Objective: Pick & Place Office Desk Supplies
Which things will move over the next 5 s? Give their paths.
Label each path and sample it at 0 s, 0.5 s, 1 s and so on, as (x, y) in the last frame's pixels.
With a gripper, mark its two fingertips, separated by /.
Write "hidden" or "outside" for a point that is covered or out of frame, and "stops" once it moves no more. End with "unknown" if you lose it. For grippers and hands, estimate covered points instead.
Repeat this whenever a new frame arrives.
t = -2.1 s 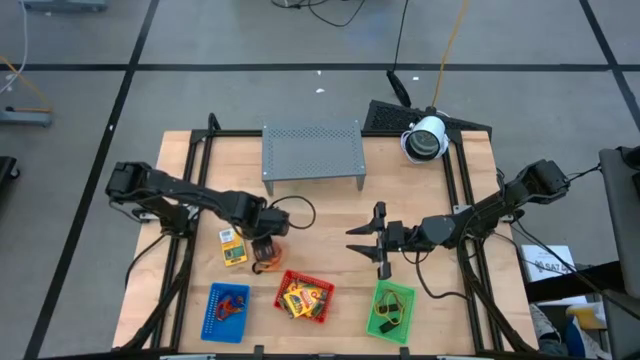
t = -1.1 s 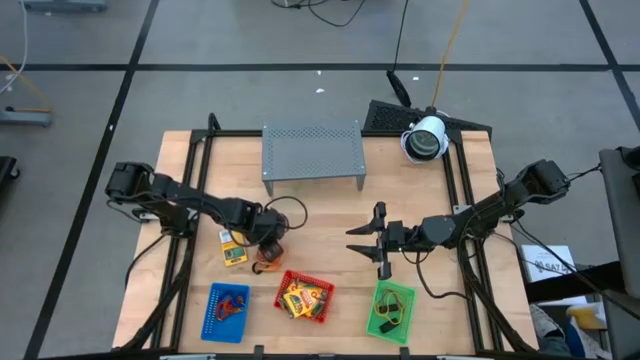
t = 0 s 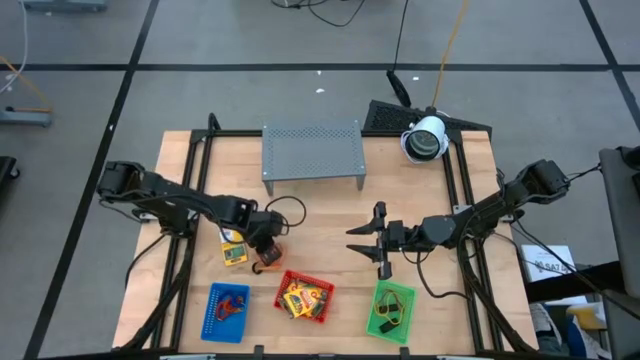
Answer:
red rubber band: (270, 252) (270, 250) (270, 240) (298, 243) (336, 281) (372, 309) (390, 315) (394, 314) (393, 311) (390, 309) (385, 306)
robot's left gripper: (271, 250)/(271, 250) (273, 245)/(273, 245) (275, 234)/(275, 234) (299, 232)/(299, 232) (338, 274)/(338, 274) (376, 316)/(376, 316) (394, 310)/(394, 310) (397, 302)/(397, 303) (400, 306)/(400, 306) (400, 303)/(397, 309) (399, 293)/(392, 305)
robot's right gripper: (347, 244)/(346, 232) (346, 244)/(346, 233) (349, 223)/(352, 213) (353, 208)/(357, 198) (360, 195)/(366, 186) (362, 194)/(367, 186) (361, 196)/(366, 188) (360, 199)/(365, 190) (360, 199)/(364, 190) (361, 208)/(365, 198) (363, 219)/(366, 209)

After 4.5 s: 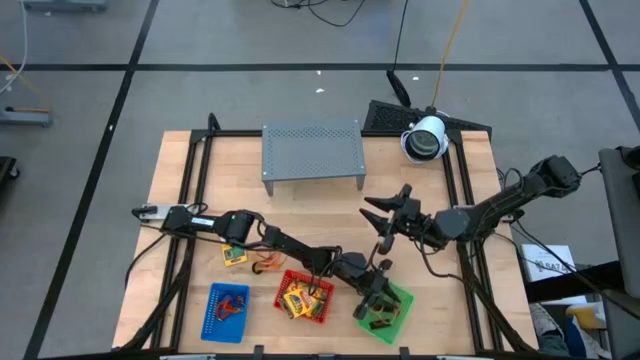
robot's left gripper: (400, 303)/(397, 309) (399, 293)/(392, 305) (392, 287)/(387, 300) (388, 279)/(383, 293) (367, 281)/(359, 295) (335, 287)/(324, 302) (290, 241)/(290, 255) (262, 263)/(266, 276) (266, 257)/(270, 270) (263, 263)/(266, 276) (265, 263)/(268, 275)
robot's right gripper: (361, 208)/(365, 198) (363, 219)/(366, 209) (362, 219)/(365, 209) (362, 220)/(365, 210) (382, 214)/(384, 203) (401, 252)/(398, 239) (394, 263)/(392, 250) stops

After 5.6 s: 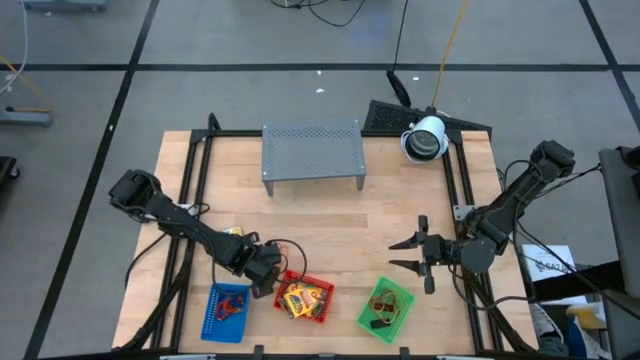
orange rubber band: hidden hidden hidden hidden (278, 265) (330, 284) (371, 299) (386, 304) stops
robot's left gripper: (265, 261)/(268, 273) (267, 266)/(269, 274) (268, 270)/(268, 270) (269, 264)/(269, 264) (285, 262)/(285, 263) (335, 275)/(334, 275) (379, 301)/(379, 302) (388, 296)/(388, 296) (385, 297)/(385, 297) (385, 291)/(384, 299) (387, 288)/(386, 302)
robot's right gripper: (391, 261)/(390, 249) (394, 267)/(393, 255) (395, 268)/(393, 256) (395, 268)/(393, 256) (394, 264)/(393, 253) (394, 247)/(395, 235) (397, 242)/(398, 230) (407, 238)/(407, 226) stops

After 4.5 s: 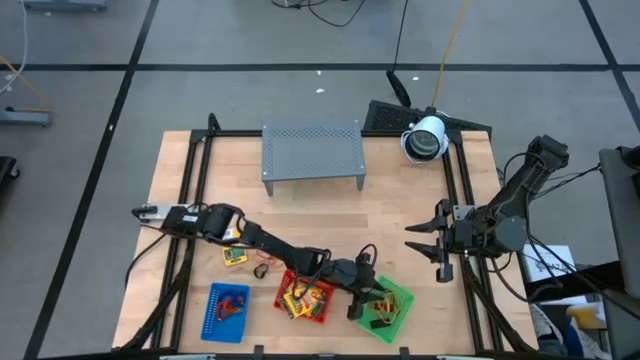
robot's left gripper: (385, 291)/(384, 299) (387, 288)/(386, 302) (394, 289)/(392, 305) (380, 279)/(382, 295) (377, 274)/(386, 287) (369, 281)/(380, 292) (372, 293)/(381, 301) (397, 295)/(400, 306) (407, 275)/(405, 294) (389, 269)/(385, 286) (319, 233)/(315, 244)
robot's right gripper: (407, 241)/(407, 229) (407, 241)/(407, 229) (408, 245)/(407, 233) (416, 259)/(414, 246) (423, 272)/(419, 259) (425, 276)/(421, 263) (424, 276)/(420, 264) (424, 276)/(420, 264) (400, 262)/(398, 251) (404, 257)/(404, 246) (388, 248)/(389, 238)

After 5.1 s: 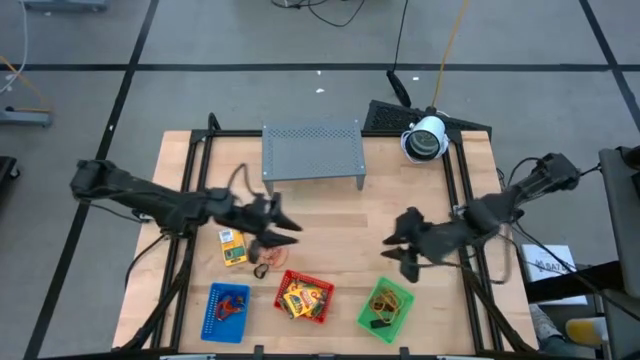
robot's left gripper: (303, 231)/(299, 243) (282, 246)/(276, 257) stops
robot's right gripper: (382, 252)/(384, 243) (390, 272)/(395, 265) (392, 288)/(397, 281) (394, 296)/(398, 289) (396, 296)/(401, 289) (395, 301)/(400, 294) (392, 295)/(396, 288) (393, 294)/(397, 287) (389, 297)/(393, 291) (390, 295)/(395, 290) (385, 301)/(385, 301)

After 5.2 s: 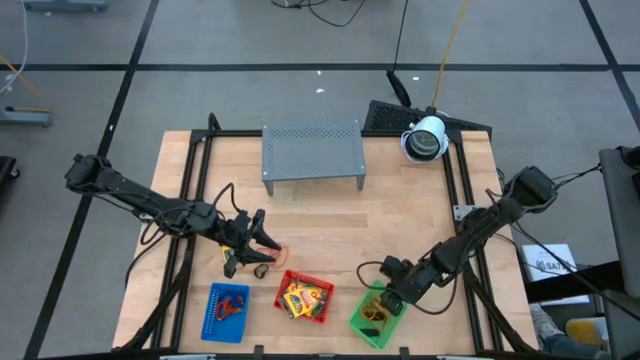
green plastic basket: (379, 314) (365, 283) (331, 251) (313, 245) (315, 242) stops
red rubber band: (372, 310) (360, 280) (327, 247) (311, 240) (314, 240) stops
orange rubber band: (378, 308) (366, 277) (332, 244) (316, 238) (318, 237) stops
robot's left gripper: (281, 251)/(276, 262) (268, 244)/(262, 256) (252, 233)/(248, 246) (241, 238)/(235, 250) (240, 238)/(235, 251) (240, 238)/(235, 251) (240, 238)/(235, 250) (242, 234)/(237, 246) (247, 235)/(242, 247) (255, 239)/(251, 251) (259, 233)/(256, 246)
robot's right gripper: (381, 299)/(381, 298) (372, 263)/(372, 263) (338, 231)/(338, 231) (325, 219)/(325, 219) (332, 223)/(332, 223) (329, 222)/(334, 219) (323, 207)/(331, 198) (362, 232)/(360, 221) (400, 237)/(396, 226) (408, 235)/(403, 224) (408, 235)/(403, 224)

